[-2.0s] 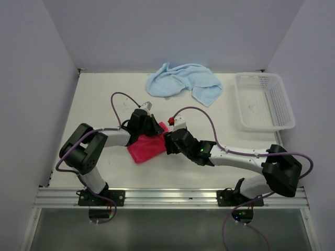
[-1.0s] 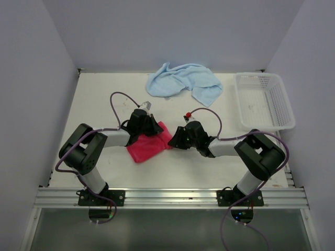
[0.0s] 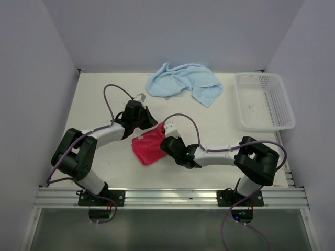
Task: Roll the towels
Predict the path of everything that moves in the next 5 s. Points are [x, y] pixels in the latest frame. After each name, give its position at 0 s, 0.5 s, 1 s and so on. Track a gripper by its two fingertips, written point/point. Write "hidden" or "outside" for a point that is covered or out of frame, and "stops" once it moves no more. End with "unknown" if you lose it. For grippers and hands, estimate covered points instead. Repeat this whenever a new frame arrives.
red towel: [152, 145] [152, 145] [152, 145] [152, 145] [152, 145] [152, 145] [152, 145] [153, 145] [156, 147] [160, 148] [161, 149]
robot's left gripper: [157, 123]/[157, 123] [160, 124]/[160, 124] [164, 131]/[164, 131] [162, 133]/[162, 133] [162, 132]/[162, 132] [162, 132]/[162, 132] [162, 133]/[162, 133] [162, 133]/[162, 133] [161, 133]/[161, 133] [160, 128]/[160, 128] [163, 129]/[163, 129]
robot's right gripper: [174, 145]/[176, 144] [171, 146]/[172, 146] [171, 146]/[172, 145] [168, 145]/[176, 142] [168, 141]/[178, 141] [170, 136]/[176, 138] [167, 141]/[173, 144] [168, 144]/[169, 145] [174, 144]/[174, 143] [175, 147]/[175, 146] [172, 150]/[173, 149]

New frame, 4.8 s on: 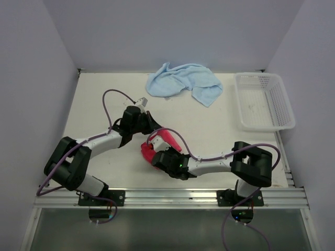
red towel: [161, 149] [160, 149] [160, 149] [158, 149] [158, 149] [158, 149] [156, 152] [155, 154] [153, 157] stops
robot's left gripper: [161, 127]/[161, 127] [166, 130]/[166, 130] [165, 135]/[165, 135] [164, 136]/[164, 136] [163, 136]/[163, 136] [161, 137]/[161, 137] [155, 134]/[155, 134] [156, 133]/[156, 133] [153, 144]/[153, 144] [152, 147]/[152, 147] [152, 147]/[152, 147]
robot's right gripper: [173, 150]/[173, 149] [172, 150]/[172, 149] [169, 150]/[172, 148] [170, 139]/[181, 135] [168, 145]/[178, 145] [170, 149]/[173, 149] [169, 154]/[172, 153] [162, 158]/[165, 156] [158, 161]/[164, 157] [156, 154]/[169, 147] [154, 159]/[165, 156]

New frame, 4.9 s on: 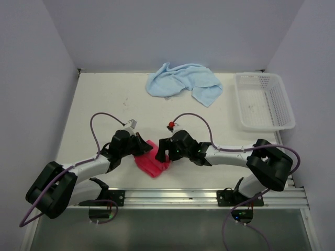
red towel: [152, 159] [153, 160] [153, 161] [154, 162] [155, 163] [156, 163] [156, 163] [159, 160] [162, 157] hidden hidden
robot's left gripper: [152, 147]/[152, 147] [151, 146]/[151, 146] [153, 133]/[153, 133] [154, 151]/[154, 151] [150, 158]/[150, 158] [150, 158]/[150, 158] [149, 159]/[149, 159] [151, 149]/[151, 149] [155, 146]/[155, 146] [153, 158]/[153, 158] [152, 158]/[152, 158]
robot's right gripper: [156, 157]/[168, 154] [159, 159]/[163, 158] [159, 165]/[164, 161] [157, 167]/[164, 162] [155, 167]/[169, 156] [154, 170]/[167, 162] [157, 172]/[163, 167] [163, 166]/[167, 163] [163, 166]/[166, 163] [161, 169]/[167, 163] [148, 165]/[163, 153]

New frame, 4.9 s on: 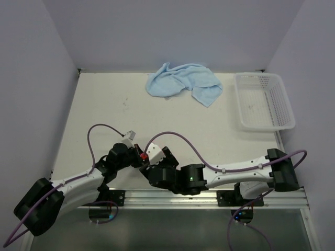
red towel: hidden hidden hidden [166, 153] [189, 117] [221, 93] [253, 91] [251, 96] stops
robot's left gripper: [152, 158]/[152, 158] [152, 158]/[152, 158] [152, 159]/[152, 159] [153, 148]/[153, 148] [142, 110]/[142, 110] [138, 112]/[138, 112] [139, 117]/[139, 117] [140, 120]/[140, 120] [141, 121]/[141, 121] stops
robot's right gripper: [149, 169]/[162, 156] [152, 164]/[167, 153] [158, 169]/[169, 159] [162, 166]/[166, 162] [172, 145]/[176, 143] [227, 91]/[232, 93] [250, 95]/[254, 98] [247, 101]/[250, 104] [244, 99]/[253, 107] [244, 96]/[257, 107] [249, 85]/[260, 95]

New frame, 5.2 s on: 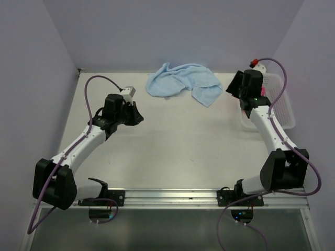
light blue towel: [185, 83] [185, 83] [185, 83] [185, 83] [184, 83] [184, 83] [184, 83] [177, 90] [166, 109] [162, 122] [162, 122]
robot's left gripper: [143, 119]/[143, 119] [141, 115]/[143, 115] [149, 98]/[152, 98] [157, 87]/[164, 87] [165, 94]/[175, 96] [165, 92]/[174, 94] [167, 94]/[167, 94] [155, 98]/[155, 98] [123, 105]/[123, 105] [119, 116]/[119, 116] [121, 119]/[121, 119]
robot's right gripper: [230, 86]/[239, 90] [203, 97]/[208, 98] [201, 103]/[208, 103] [204, 104]/[205, 104] [202, 105]/[202, 105] [199, 106]/[199, 106] [197, 107]/[197, 107] [200, 105]/[201, 105] [209, 133]/[213, 133] [209, 137]/[214, 137] [199, 151]/[205, 153]

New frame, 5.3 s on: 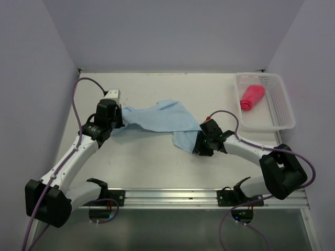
light blue towel: [162, 122] [162, 123] [151, 121] [161, 126] [167, 131] [166, 133] [166, 134] [167, 136] stops
robot's left gripper: [120, 118]/[120, 118] [117, 116]/[117, 116] [109, 102]/[109, 102] [97, 89]/[97, 89] [117, 124]/[117, 124] [131, 130]/[131, 130] [139, 126]/[139, 126] [147, 137]/[147, 137] [143, 141]/[144, 141] [140, 131]/[143, 131] [130, 128]/[134, 129]
robot's right gripper: [193, 152]/[199, 154] [199, 152]/[199, 152] [215, 127]/[215, 127] [236, 108]/[236, 108] [232, 117]/[232, 117] [226, 122]/[226, 122] [226, 120]/[226, 120] [225, 120]/[225, 120] [223, 119]/[223, 119] [221, 117]/[221, 117] [219, 116]/[219, 116]

